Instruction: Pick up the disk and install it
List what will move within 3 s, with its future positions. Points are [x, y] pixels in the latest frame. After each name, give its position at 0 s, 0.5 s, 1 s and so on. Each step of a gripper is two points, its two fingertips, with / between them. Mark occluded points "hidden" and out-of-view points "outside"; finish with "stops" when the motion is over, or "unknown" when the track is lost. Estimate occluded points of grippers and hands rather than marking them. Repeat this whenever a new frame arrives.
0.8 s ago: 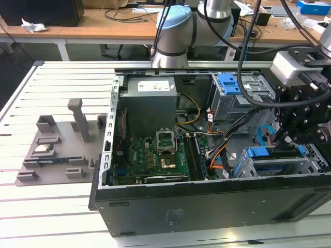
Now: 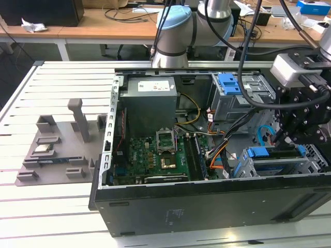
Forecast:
gripper: [277, 142]/[279, 145] [276, 143]/[278, 146] [275, 145]/[277, 148] [275, 145]/[277, 148] [275, 143]/[278, 148] [280, 135]/[284, 141] [286, 131]/[286, 132]

